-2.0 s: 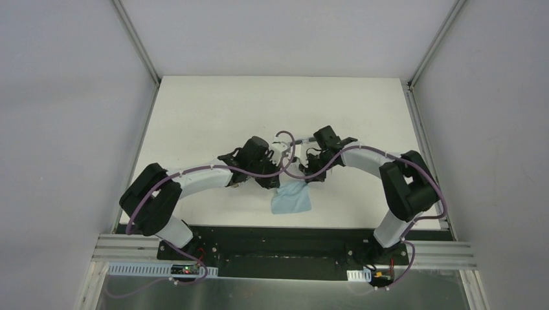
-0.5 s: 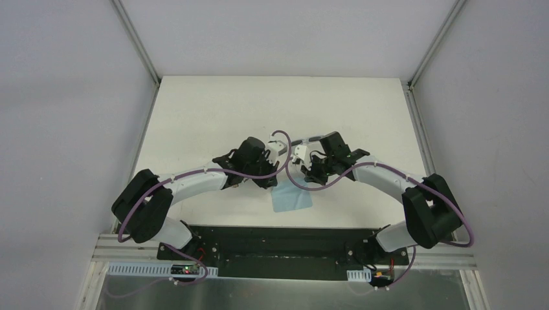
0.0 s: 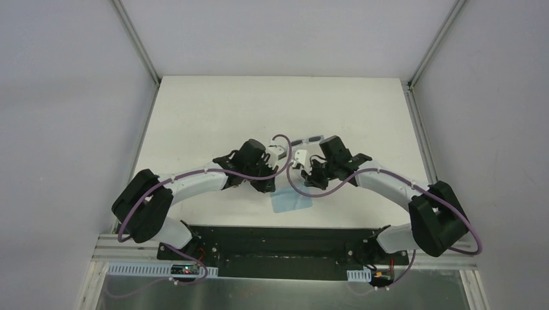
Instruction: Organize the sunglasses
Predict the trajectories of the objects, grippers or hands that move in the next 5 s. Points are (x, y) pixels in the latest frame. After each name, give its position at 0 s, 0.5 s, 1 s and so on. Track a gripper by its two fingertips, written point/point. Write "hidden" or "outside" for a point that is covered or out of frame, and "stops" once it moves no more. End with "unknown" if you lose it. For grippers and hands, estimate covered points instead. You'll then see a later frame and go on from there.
robot's left gripper: (275, 189)/(276, 189) (276, 194)/(276, 194) (278, 199)/(278, 199) (276, 200)/(276, 201) (278, 196)/(278, 196) (276, 183)/(276, 183) (278, 187)/(278, 187) (277, 194)/(277, 194) (278, 197)/(278, 198) (277, 201)/(277, 202) (277, 202)/(277, 203)
robot's right gripper: (305, 184)/(305, 184) (307, 189)/(307, 189) (310, 195)/(310, 195) (308, 198)/(308, 198) (309, 197)/(309, 197) (304, 180)/(304, 180) (306, 185)/(306, 185) (305, 187)/(305, 187) (307, 193)/(307, 193) (308, 196)/(308, 196) (308, 200)/(308, 200)

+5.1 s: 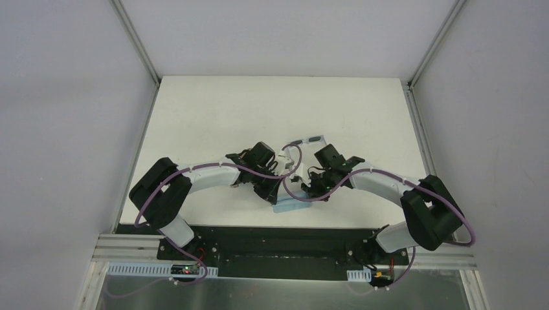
robot's left gripper: (277, 202)/(277, 203) (278, 204)/(278, 204) (278, 204)/(278, 204) (278, 198)/(281, 201) (274, 189)/(280, 193) (272, 192)/(278, 195) (273, 194)/(278, 197) stops
robot's right gripper: (308, 200)/(308, 200) (309, 199)/(309, 199) (310, 202)/(310, 199) (312, 195)/(312, 192) (311, 185)/(312, 177) (310, 192)/(311, 186) (320, 181)/(321, 176) (320, 179)/(321, 174) (320, 181)/(321, 174) (310, 191)/(310, 183) (309, 191)/(308, 184)

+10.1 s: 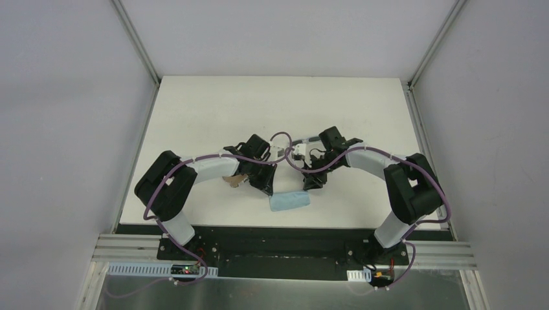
light blue cleaning cloth: (290, 200) (290, 200) (290, 200) (290, 200) (290, 200) (290, 200) (287, 195) (279, 183) (266, 176) (253, 174) (250, 174)
robot's left gripper: (272, 194)/(273, 194) (272, 194)/(273, 194) (272, 194)/(273, 194) (272, 194)/(273, 194) (272, 194)/(273, 194) (272, 194)/(273, 194) (270, 192)/(270, 192) (266, 184)/(266, 184) (253, 180)/(254, 180) (238, 179)/(238, 179) (233, 177)/(234, 177)
robot's right gripper: (304, 189)/(304, 182) (304, 191)/(304, 183) (304, 192)/(304, 183) (305, 193)/(305, 185) (304, 190)/(305, 184) (304, 189)/(304, 188) (302, 184)/(302, 184) (294, 170)/(294, 170) (278, 162)/(278, 162) (264, 158)/(264, 158) (262, 157)/(262, 157)

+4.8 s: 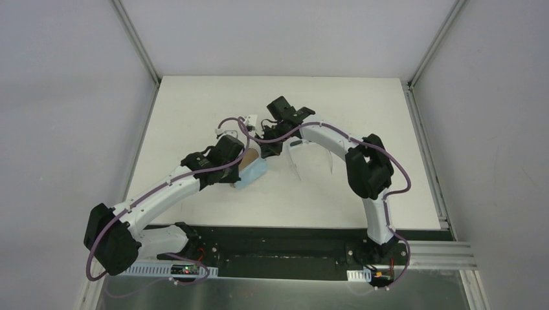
robot's left gripper: (234, 177)/(234, 177) (233, 178)/(233, 178) (234, 181)/(234, 181) (235, 183)/(235, 183) (234, 184)/(234, 184) (233, 184)/(234, 184) (233, 184)/(233, 184) (227, 184)/(235, 184) (226, 174)/(237, 174) (215, 155)/(229, 155) (231, 156)/(241, 158)
robot's right gripper: (263, 157)/(263, 157) (259, 155)/(259, 155) (258, 158)/(258, 158) (261, 161)/(261, 161) (260, 162)/(260, 162) (259, 161)/(259, 161) (259, 162)/(259, 161) (257, 161)/(258, 159) (257, 159)/(258, 156) (270, 158)/(272, 155) (288, 167)/(289, 163)

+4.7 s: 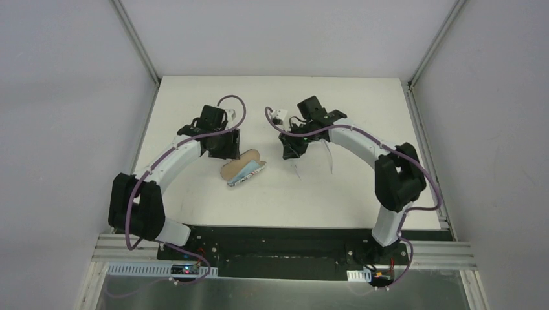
robot's left gripper: (227, 155)/(239, 156) (232, 157)/(241, 158) (228, 161)/(233, 160) (225, 183)/(229, 182) (225, 178)/(229, 176) (225, 181)/(229, 179) (227, 179)/(229, 178) (229, 179)/(230, 179) (229, 165)/(230, 165) (228, 160)/(229, 160) (228, 159)/(229, 159)
robot's right gripper: (284, 158)/(285, 154) (288, 172)/(290, 168) (282, 167)/(283, 162) (281, 169)/(282, 164) (282, 171)/(283, 167) (282, 173)/(283, 169) (282, 173)/(283, 169) (283, 174)/(284, 170) (272, 156)/(273, 151) (262, 162)/(261, 159) (257, 163)/(256, 158)

